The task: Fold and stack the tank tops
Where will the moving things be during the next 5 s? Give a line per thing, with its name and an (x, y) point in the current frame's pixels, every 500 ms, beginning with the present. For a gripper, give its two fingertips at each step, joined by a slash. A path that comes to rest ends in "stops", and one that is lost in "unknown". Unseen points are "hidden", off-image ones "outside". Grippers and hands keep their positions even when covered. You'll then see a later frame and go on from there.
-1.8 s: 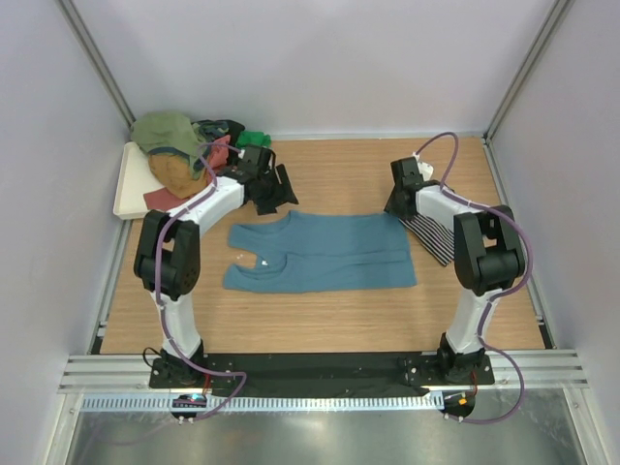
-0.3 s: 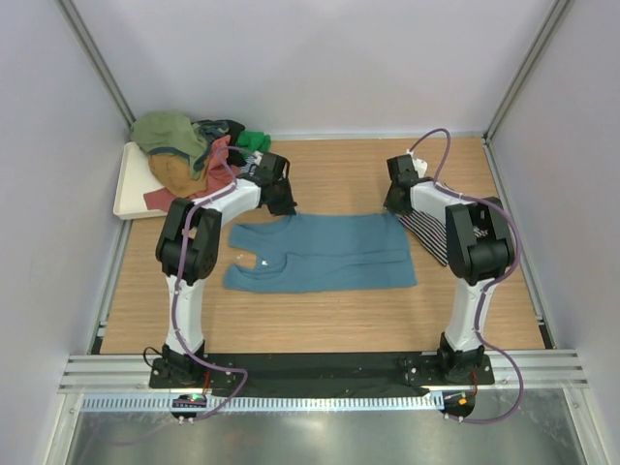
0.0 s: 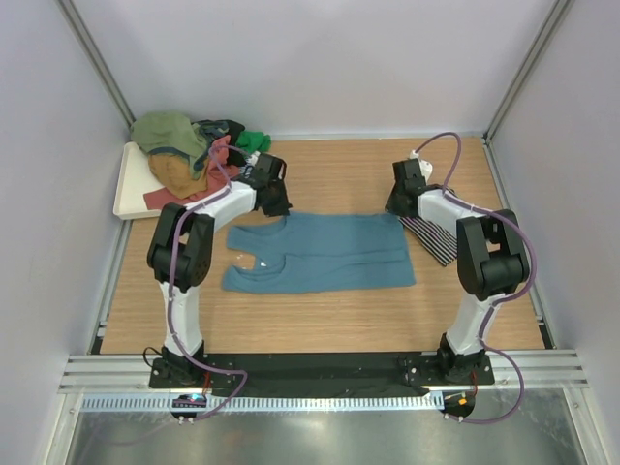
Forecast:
blue tank top: (322, 253) (321, 255) (321, 260) (321, 264) (321, 268) (321, 268) (321, 268) (321, 268) (320, 268) (313, 269) (306, 277)
robot's left gripper: (288, 213)/(288, 213) (285, 218)/(285, 218) (288, 235)/(288, 235) (287, 254)/(287, 253) (282, 282)/(282, 282) (283, 280)/(286, 279) (245, 257)/(269, 247) (222, 253)/(244, 237) (236, 250)/(237, 250) (232, 251)/(235, 249) (207, 251)/(231, 232)
robot's right gripper: (392, 210)/(393, 210) (396, 210)/(396, 210) (404, 222)/(405, 222) (409, 245)/(409, 246) (409, 265)/(410, 266) (409, 265)/(410, 265) (410, 266)/(410, 266) (410, 266)/(410, 266) (409, 267)/(410, 267) (404, 275)/(404, 275) (387, 299)/(393, 302)

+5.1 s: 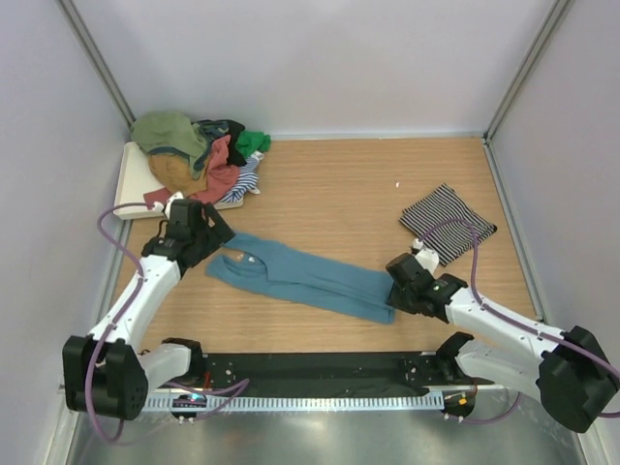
blue tank top: (304, 278) (306, 278) (307, 278) (317, 270) (331, 261) (335, 258) (335, 258) (337, 252) (340, 240) (342, 232) (342, 232)
robot's left gripper: (206, 253)/(231, 233) (218, 300)/(237, 274) (229, 282)/(243, 255) (260, 235)/(276, 213) (319, 188)/(334, 177) (296, 206)/(319, 197) (302, 242)/(321, 236) (318, 227)/(323, 226) (291, 220)/(309, 212) (297, 289)/(323, 286) (312, 307)/(332, 303)
robot's right gripper: (389, 300)/(397, 302) (380, 265)/(403, 269) (380, 279)/(396, 281) (378, 293)/(381, 294) (345, 316)/(356, 316) (352, 270)/(371, 273) (362, 234)/(374, 238) (359, 213)/(361, 214) (357, 197)/(369, 203) (365, 276)/(378, 279) (370, 300)/(379, 301)

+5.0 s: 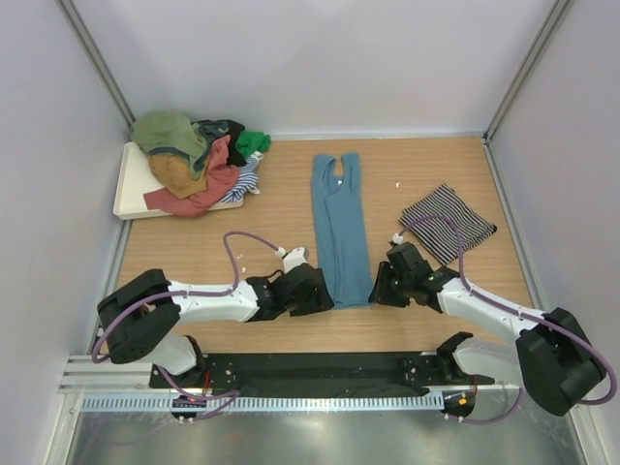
blue tank top: (342, 232) (342, 233) (342, 234) (341, 235) (342, 239) (342, 241) (339, 242) (338, 226) (339, 218) (340, 214) (340, 211)
robot's left gripper: (312, 307)/(332, 303) (310, 305)/(325, 301) (323, 298)/(331, 295) (323, 298)/(324, 298) (321, 304)/(323, 303) (322, 310)/(323, 310) (315, 309)/(316, 309) (313, 257)/(313, 257) (324, 225)/(324, 225) (322, 222)/(322, 221) (319, 205)/(319, 205)
robot's right gripper: (370, 300)/(379, 301) (371, 305)/(377, 306) (370, 296)/(381, 298) (370, 300)/(370, 300) (372, 307)/(372, 307) (370, 310)/(370, 310) (365, 292)/(365, 292) (361, 249)/(361, 249) (369, 218)/(369, 218) (361, 213)/(361, 213) (359, 197)/(359, 197)

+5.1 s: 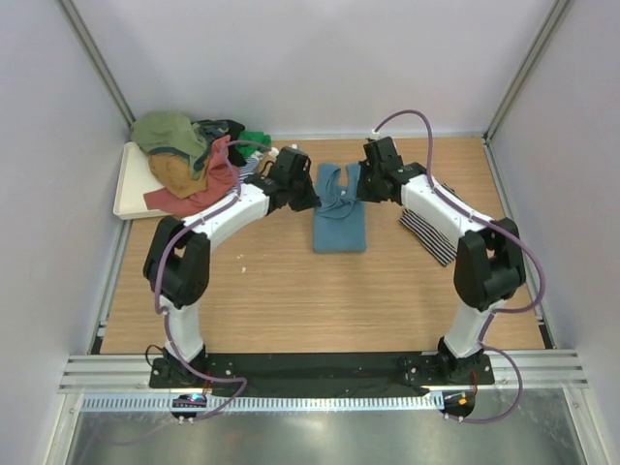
robot's left gripper: (319, 204)/(320, 203) (301, 214)/(322, 206) (306, 218)/(324, 211) (317, 209)/(330, 205) (318, 210)/(327, 207) (324, 208)/(324, 208) (318, 208)/(318, 208) (314, 198)/(315, 198) (310, 204)/(320, 202) (326, 226)/(336, 225) (323, 249)/(327, 248)
robot's right gripper: (360, 197)/(360, 197) (365, 205)/(385, 210) (360, 208)/(378, 213) (360, 208)/(370, 212) (358, 207)/(368, 210) (361, 209)/(361, 209) (355, 206)/(355, 206) (354, 201)/(354, 201) (353, 204)/(365, 208) (356, 230)/(360, 230) (347, 248)/(347, 248)

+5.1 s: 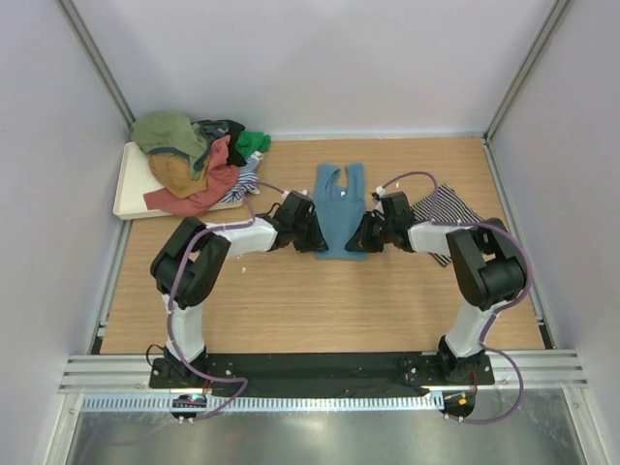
blue tank top: (340, 214) (331, 223) (328, 227) (329, 227) (330, 234) (325, 262) (323, 268) (322, 270) (321, 280) (324, 285) (325, 287)
robot's left gripper: (323, 249)/(327, 248) (307, 259)/(325, 255) (297, 262)/(320, 257) (293, 270)/(312, 265) (307, 274)/(307, 274) (310, 305)/(311, 305) (304, 313)/(305, 313) (303, 315)/(304, 315) (310, 326)/(311, 326) (307, 325)/(308, 325) (313, 325)/(313, 325)
robot's right gripper: (347, 248)/(347, 248) (355, 249)/(365, 251) (348, 263)/(360, 265) (341, 267)/(351, 269) (350, 278)/(350, 278) (354, 300)/(364, 300) (346, 313)/(363, 309) (343, 320)/(355, 318) (345, 325)/(345, 325) (354, 319)/(354, 319) (358, 307)/(358, 307)

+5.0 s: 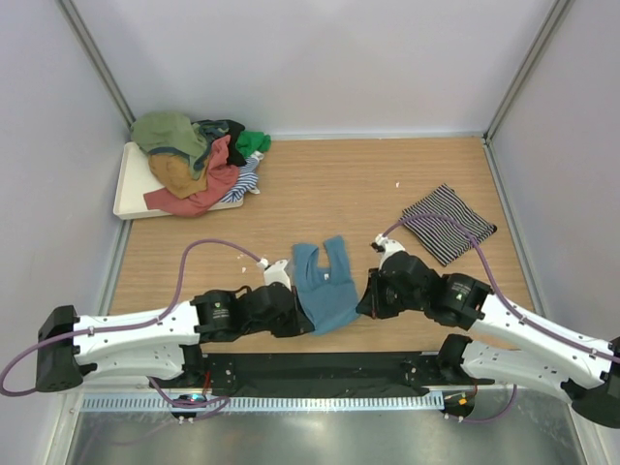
blue tank top: (325, 288) (324, 281) (324, 273) (324, 256) (324, 226) (325, 217) (325, 216) (325, 218) (323, 244) (323, 253) (323, 253)
robot's left gripper: (312, 326)/(313, 326) (307, 305)/(307, 305) (304, 278)/(304, 277) (303, 253)/(304, 253) (303, 211)/(303, 211) (300, 186)/(320, 169) (300, 211)/(318, 200) (301, 226)/(314, 219) (300, 256)/(316, 249) (291, 241)/(312, 233) (295, 232)/(311, 228)
robot's right gripper: (358, 309)/(358, 309) (355, 288)/(355, 288) (355, 264)/(355, 264) (352, 240)/(352, 240) (350, 203)/(350, 203) (358, 182)/(377, 189) (346, 195)/(362, 201) (346, 213)/(351, 216) (343, 236)/(348, 238) (345, 244)/(352, 246) (343, 234)/(353, 235)

